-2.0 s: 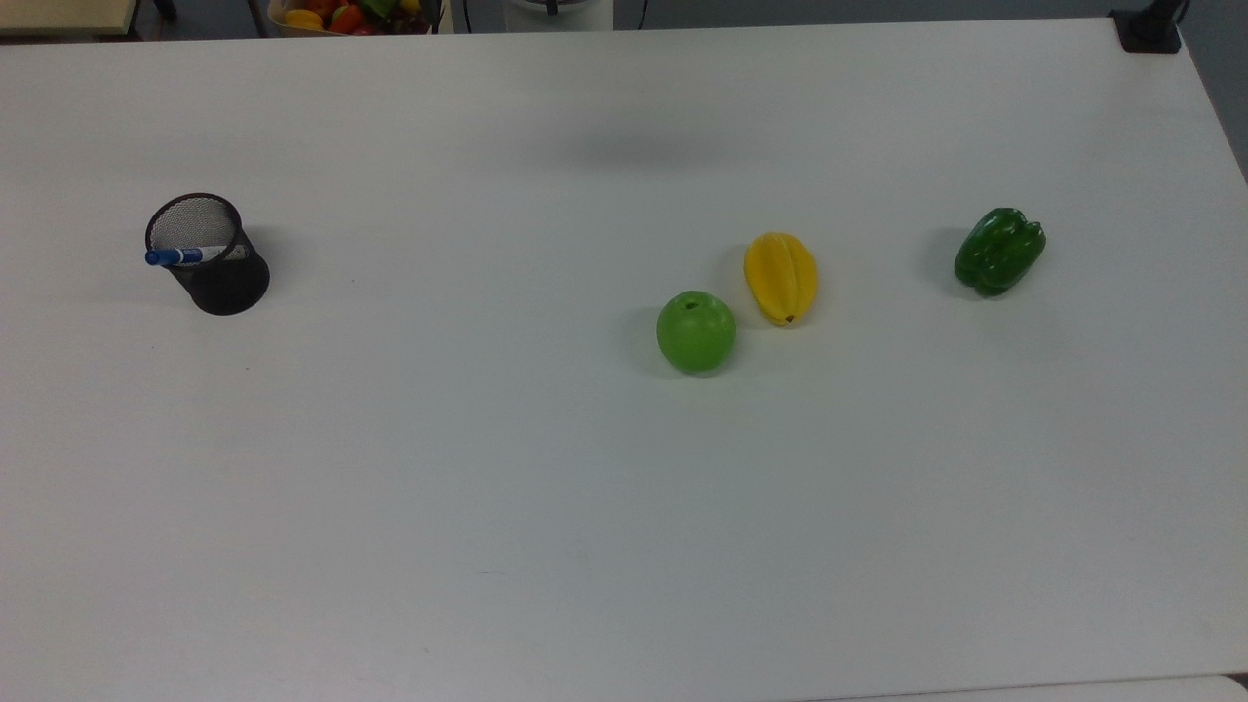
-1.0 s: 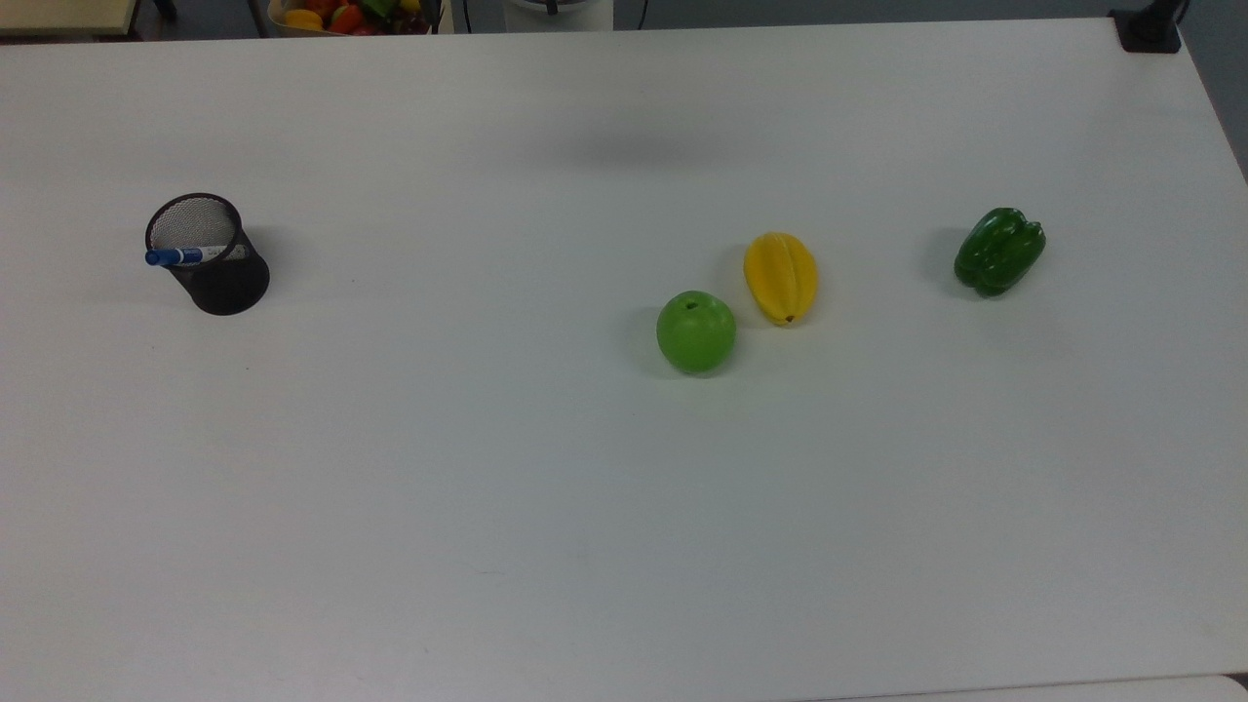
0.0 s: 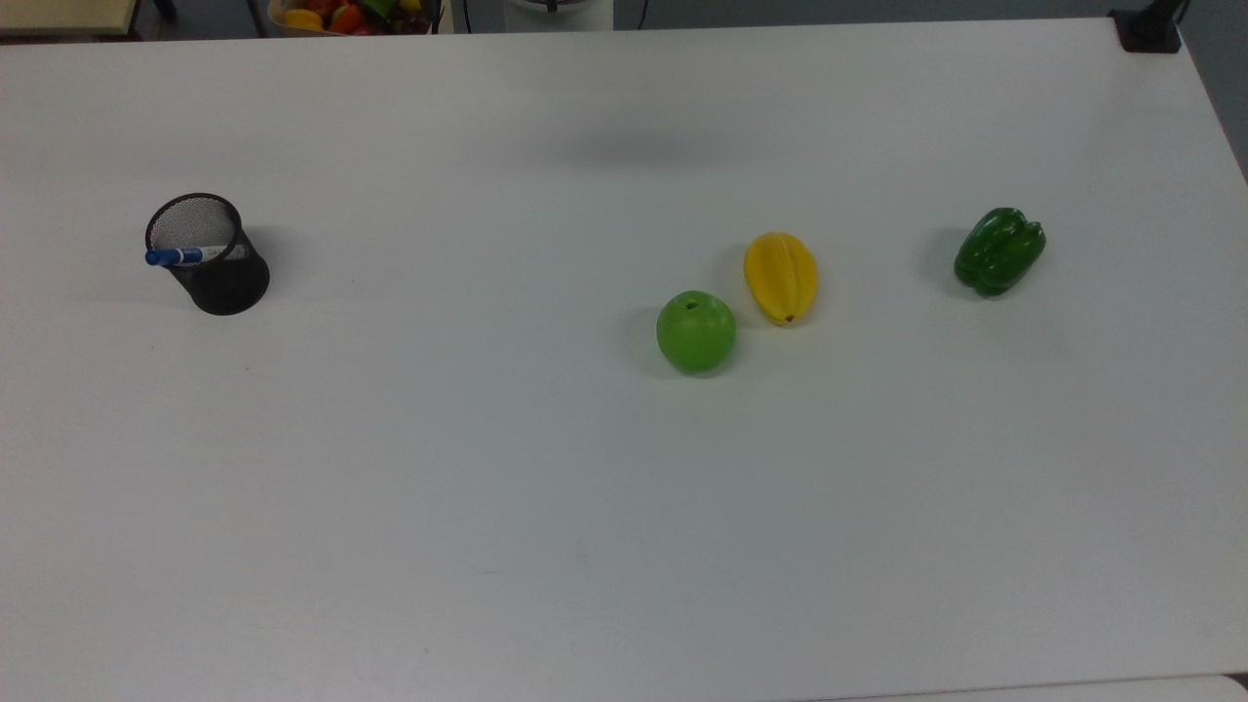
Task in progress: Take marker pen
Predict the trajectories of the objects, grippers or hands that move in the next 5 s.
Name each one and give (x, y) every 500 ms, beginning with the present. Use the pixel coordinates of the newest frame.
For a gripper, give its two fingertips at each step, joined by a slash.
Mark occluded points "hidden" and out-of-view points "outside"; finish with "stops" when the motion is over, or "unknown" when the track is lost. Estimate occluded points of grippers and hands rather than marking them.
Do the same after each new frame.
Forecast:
gripper: (438, 14)/(549, 5) (437, 11)/(548, 1) (423, 5)/outside outside/(413, 0) (154, 35)/(260, 56) (126, 123)/(203, 148) (136, 193)/(193, 215) (129, 233)/(172, 252) (145, 254)/(189, 273) (141, 267)/(184, 286) (152, 275)/(169, 282)

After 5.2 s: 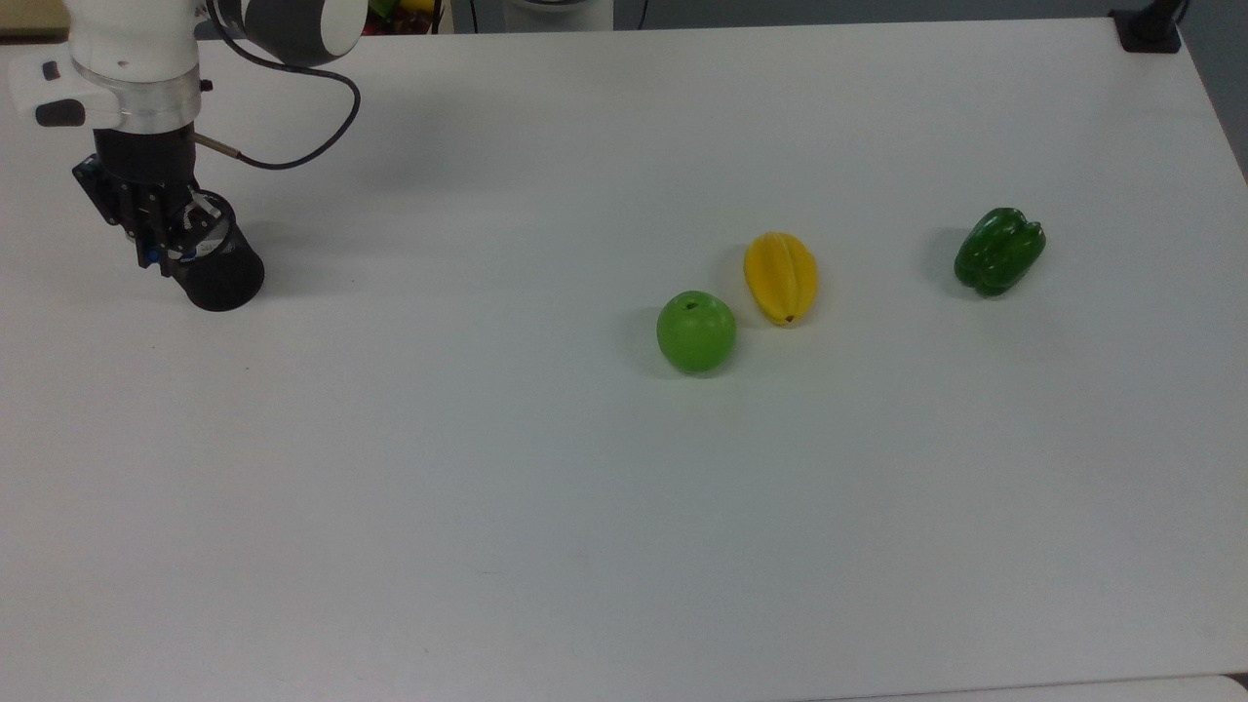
blue and white marker pen: (189, 252) (160, 207) (181, 134) (309, 58) (448, 55) (572, 85) (602, 155) (593, 210) (595, 234) (593, 249) (590, 252)
gripper: (150, 274)/(167, 281) (112, 222)/(129, 230) (110, 134)/(128, 140) (271, 68)/(291, 69) (441, 56)/(462, 54) (588, 128)/(607, 126) (605, 207)/(623, 206) (594, 269)/(611, 268) (596, 300)/(613, 299) (589, 304)/(621, 302) (563, 297)/(647, 293)

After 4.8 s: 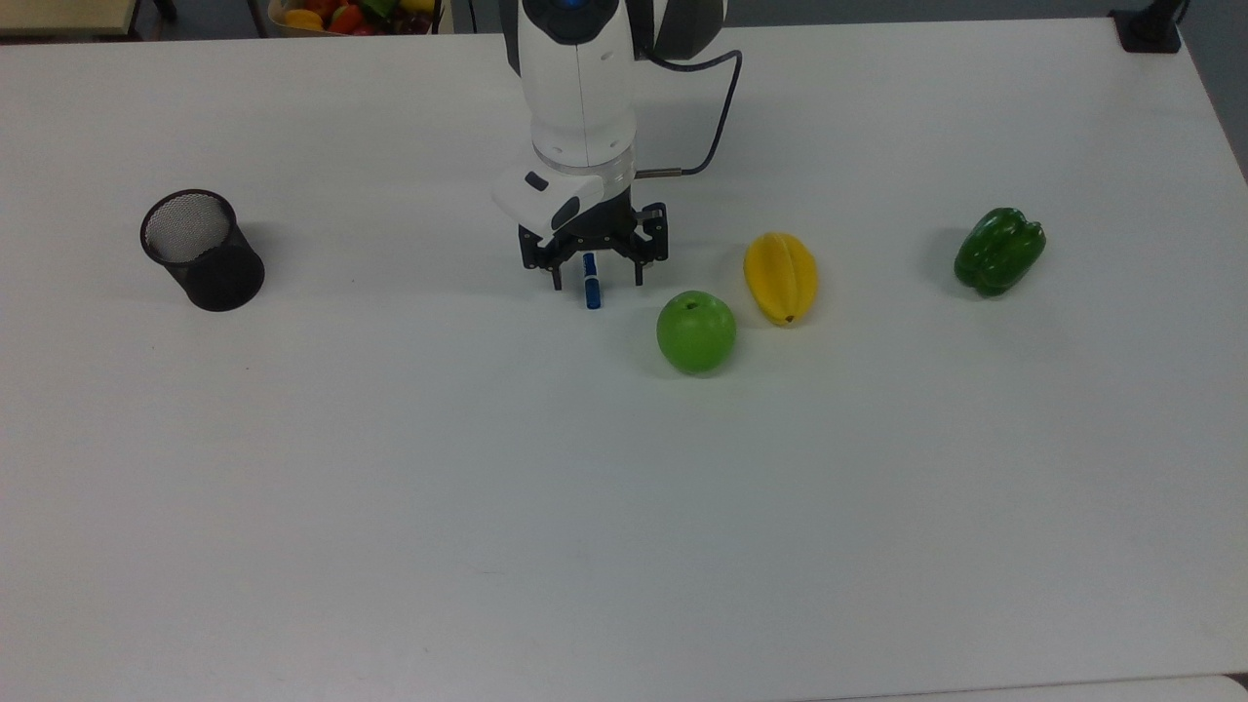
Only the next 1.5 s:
gripper: (569, 301)/(641, 297) (554, 263)/(645, 263) (537, 117)/(637, 133) outside

